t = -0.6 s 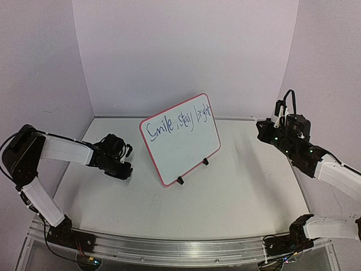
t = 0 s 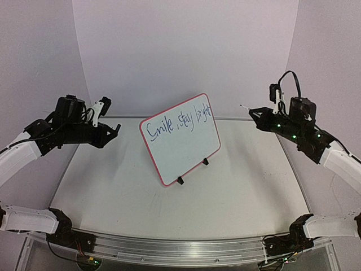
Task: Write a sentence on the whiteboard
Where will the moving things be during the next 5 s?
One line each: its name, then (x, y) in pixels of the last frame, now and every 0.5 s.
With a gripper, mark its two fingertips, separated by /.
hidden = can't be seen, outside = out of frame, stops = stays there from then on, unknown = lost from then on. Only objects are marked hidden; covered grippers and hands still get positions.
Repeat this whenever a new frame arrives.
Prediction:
white marker pen: (252, 111) (226, 121) (208, 133) (196, 148) (193, 154) (191, 158) (189, 159) (187, 160) (183, 162) stops
blue marker cap: (118, 128) (142, 147) (160, 166) (164, 169) (165, 170) (166, 169) (167, 168) (168, 168) (168, 169) (169, 172) (167, 172)
left gripper: (117, 135)/(116, 132) (138, 153)/(138, 150) (155, 171)/(156, 168) (158, 174)/(159, 170) (159, 175)/(160, 171) (160, 174)/(162, 170) (162, 173)/(163, 170) (163, 173)/(164, 170) (164, 173)/(165, 170) (164, 176)/(165, 173) (169, 166)/(169, 162)
right gripper: (249, 112)/(250, 110) (225, 123)/(226, 120) (207, 134)/(207, 131) (195, 150)/(195, 146) (192, 156)/(192, 153) (191, 160)/(190, 156) (189, 161)/(188, 157) (185, 163)/(184, 159) (180, 165)/(179, 162) (180, 168)/(179, 164) (179, 168)/(178, 165)

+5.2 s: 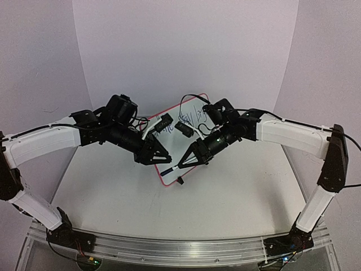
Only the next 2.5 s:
white marker pen: (183, 165) (203, 156) (198, 186) (194, 202) (192, 205) (192, 205)
blue marker cap: (166, 172) (189, 160) (187, 185) (182, 194) (179, 197) (179, 197)
left gripper: (171, 161)/(170, 158) (136, 129)/(135, 126) (111, 125)/(111, 122) (106, 126)/(105, 123) (93, 124)/(92, 119) (74, 121)/(73, 111)
right gripper: (179, 168)/(178, 165) (199, 159)/(199, 156) (196, 183)/(196, 180) (203, 182)/(201, 178) (233, 166)/(228, 158) (267, 144)/(266, 131)

